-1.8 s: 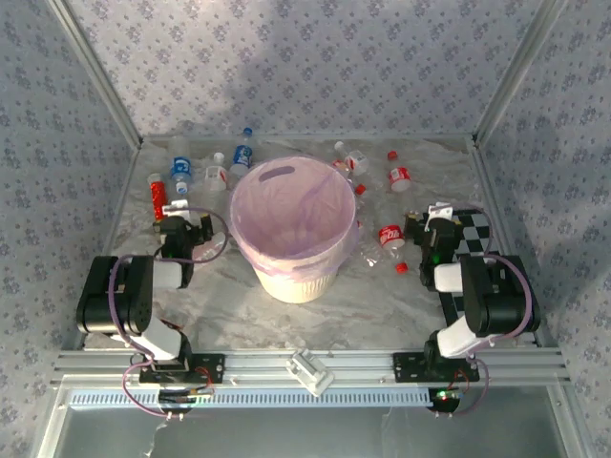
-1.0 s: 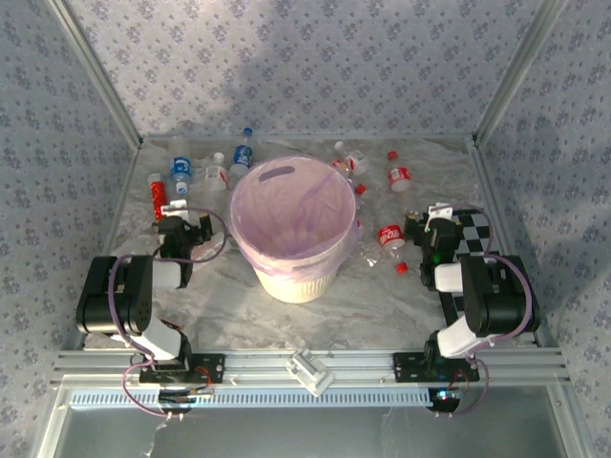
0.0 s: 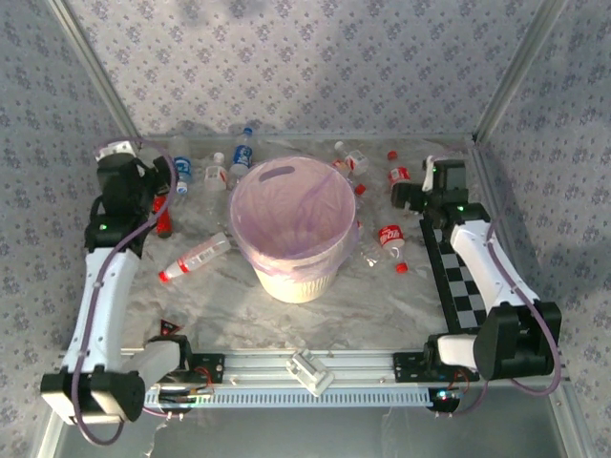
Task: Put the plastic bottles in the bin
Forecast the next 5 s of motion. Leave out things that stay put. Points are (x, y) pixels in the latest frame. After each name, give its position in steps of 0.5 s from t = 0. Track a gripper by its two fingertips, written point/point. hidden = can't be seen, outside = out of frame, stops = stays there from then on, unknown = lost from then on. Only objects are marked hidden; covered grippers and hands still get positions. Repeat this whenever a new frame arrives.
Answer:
cream bin with pink liner: (294, 227) (294, 227) (294, 227) (302, 228) (306, 230) stops
red-capped cola bottle: (390, 233) (389, 231) (389, 230) (400, 154) (321, 193) (311, 223) (310, 243) stops
robot's left gripper: (133, 176)/(164, 162) (223, 203)/(248, 201) (236, 215)/(255, 215) (245, 211)/(262, 211) (253, 208)/(267, 209) stops
robot's right gripper: (400, 191)/(434, 194) (376, 231)/(403, 232) (383, 226)/(397, 227) (397, 157)/(411, 157) (304, 189)/(316, 184) (312, 229)/(324, 223) (296, 231)/(328, 213) (369, 160)/(409, 154) (407, 195)/(434, 197) (396, 191)/(419, 192) (405, 187)/(420, 188)

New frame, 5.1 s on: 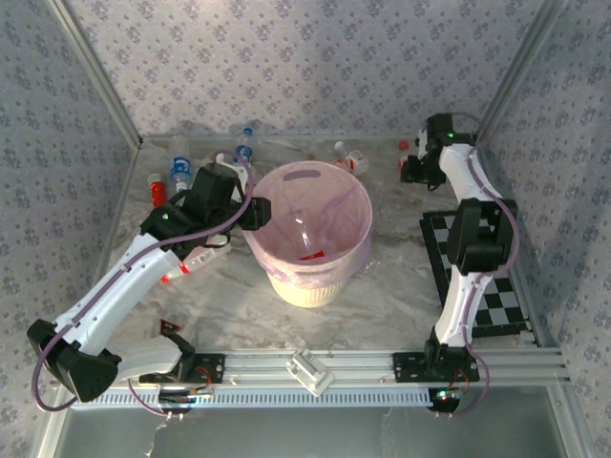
red-capped cola bottle: (412, 176) (358, 187) (305, 199) (305, 226) (302, 240) stops
white-capped clear bottle: (362, 239) (362, 239) (362, 239) (362, 239) (362, 239) (362, 239) (362, 239) (362, 239) (363, 238) (371, 230) (369, 205)
robot's right gripper: (408, 179)/(423, 181) (368, 146)/(379, 146) (313, 213)/(322, 208) (314, 232)/(335, 221) (301, 221)/(333, 202) (383, 178)/(422, 173) (380, 220)/(402, 227) (351, 233)/(376, 238) (348, 237)/(371, 243) (358, 234)/(374, 237) (389, 203)/(406, 205)

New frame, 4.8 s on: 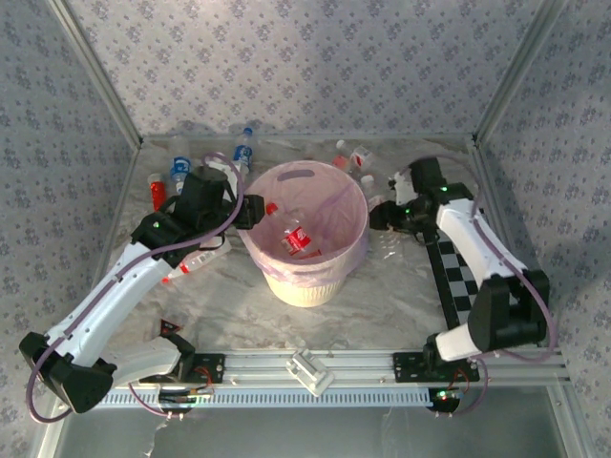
cream bin with pink liner: (304, 231) (304, 231) (305, 231) (305, 231) (305, 231) (305, 231) (305, 231) (312, 231) (339, 232) (361, 235) (361, 235)
red-capped cola bottle: (305, 246) (305, 246) (305, 246) (305, 246) (305, 246) (305, 247) (304, 249) (310, 249) (332, 250) (351, 253) (351, 253)
red-capped cola bottle: (298, 242) (299, 242) (300, 242) (299, 242) (298, 243) (296, 244) (293, 245) (301, 244) (323, 245) (343, 247) (343, 247)
white-capped clear bottle: (381, 219) (350, 183) (321, 193) (316, 220) (322, 233) (323, 239) (328, 251) (333, 252) (356, 253) (376, 256) (376, 256)
robot's left gripper: (247, 202)/(261, 203) (251, 200)/(265, 201) (252, 199)/(265, 200) (252, 199)/(265, 199) (252, 199)/(265, 199) (252, 199)/(266, 199) (252, 198)/(266, 198) (257, 197)/(271, 197) (291, 195)/(305, 197) (300, 194)/(328, 208) (212, 196)/(250, 205)
robot's right gripper: (372, 224)/(389, 227) (373, 174)/(390, 172) (304, 208)/(319, 202) (304, 227)/(327, 218) (303, 219)/(324, 209) (303, 229)/(316, 223) (302, 228)/(317, 223) (338, 186)/(357, 181) (428, 186)/(454, 194) (416, 193)/(439, 202) (412, 193)/(435, 202)

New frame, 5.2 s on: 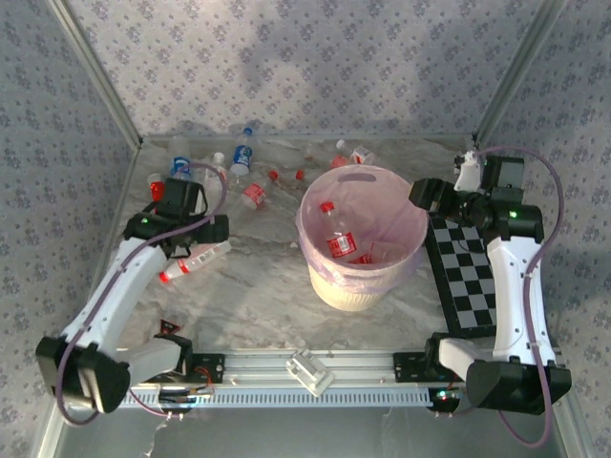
cream bin with pink liner: (361, 235) (361, 235) (361, 235) (352, 236) (337, 238) (323, 240) (317, 240) (317, 240) (317, 240) (313, 240) (312, 239)
red-capped cola bottle: (351, 253) (351, 253) (351, 253) (344, 254) (331, 256) (318, 258) (313, 259) (313, 259) hidden hidden hidden
red-capped cola bottle: (343, 247) (343, 247) (343, 247) (335, 248) (322, 251) (309, 253) (304, 254) (304, 254) (304, 255) (300, 253) (299, 252)
white-capped clear bottle: (376, 256) (376, 256) (376, 256) (368, 256) (355, 258) (341, 259) (336, 260) stops
frosted bottle with red cap: (197, 257) (197, 257) (198, 258) (202, 242) (207, 215) (212, 187) (251, 167) (304, 207) (322, 234) (325, 242) (327, 244)
robot's left gripper: (183, 228)/(220, 227) (187, 251)/(222, 251) (186, 250)/(219, 255) (195, 250)/(214, 252) (199, 233)/(215, 233) (199, 198)/(213, 197) (255, 150)/(266, 153) (311, 204)/(320, 208) (313, 236)/(323, 240) (306, 232)/(330, 245) (259, 172)/(293, 187)
robot's right gripper: (412, 192)/(435, 201) (411, 192)/(434, 202) (411, 192)/(434, 202) (407, 194)/(430, 203) (383, 205)/(406, 211) (348, 207)/(370, 209) (378, 189)/(406, 194) (392, 189)/(421, 196) (390, 195)/(418, 203) stops

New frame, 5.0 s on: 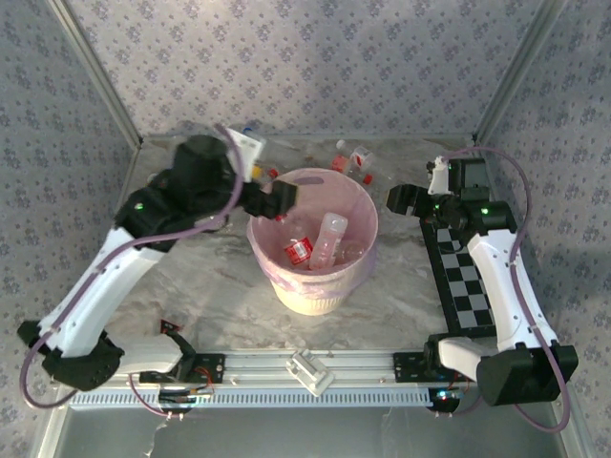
blue-labelled clear bottle: hidden (180, 163) (180, 163) (182, 165) (181, 165) (185, 163) (181, 155) (213, 121) (266, 143) (313, 173) (322, 172)
robot's left gripper: (261, 173)/(296, 188) (179, 173)/(210, 165) (176, 170)/(203, 161) (174, 163)/(199, 155) (169, 167)/(192, 158) (177, 181)/(196, 174) (176, 179)/(192, 173) (197, 133)/(217, 129) (266, 167)/(283, 172) (312, 195)/(326, 204) (314, 195)/(332, 208)
robot's right gripper: (391, 199)/(419, 207) (392, 208)/(419, 216) (394, 214)/(422, 222) (399, 223)/(427, 231) (399, 225)/(428, 233) (399, 226)/(427, 235) (399, 226)/(427, 233) (399, 202)/(427, 209) (379, 146)/(403, 147) (326, 147)/(345, 140) (331, 143)/(344, 138)

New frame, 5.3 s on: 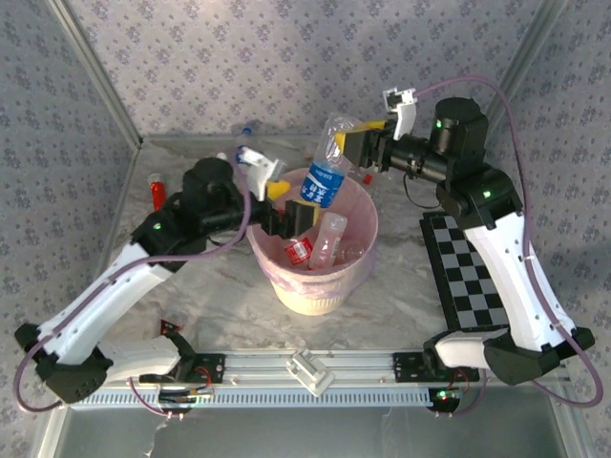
frosted bottle with red cap: (327, 244) (326, 244) (325, 246) (324, 247) (320, 248) (312, 251) stops
blue-labelled clear bottle: (327, 172) (314, 214) (307, 245) (305, 254) (304, 260) stops
white-capped clear bottle: (216, 187) (216, 187) (216, 187) (216, 187) (216, 187) (216, 187) (215, 186) (210, 178) (205, 171) (214, 158) (234, 144)
robot's left gripper: (290, 187)/(317, 206) (250, 202)/(273, 206) (256, 209)/(273, 211) (256, 209)/(273, 211) (239, 180)/(270, 187) (185, 171)/(220, 167) (200, 197)/(228, 189) (202, 203)/(225, 197) (201, 200)/(218, 197) (193, 178)/(208, 174) (231, 183)/(246, 185)
robot's right gripper: (340, 136)/(354, 130) (310, 185)/(325, 176) (299, 221)/(311, 213) (291, 229)/(310, 217) (301, 214)/(332, 196) (366, 190)/(403, 183) (389, 206)/(424, 210) (395, 209)/(429, 215) (393, 211)/(426, 218) (396, 203)/(429, 210) (324, 154)/(349, 154)

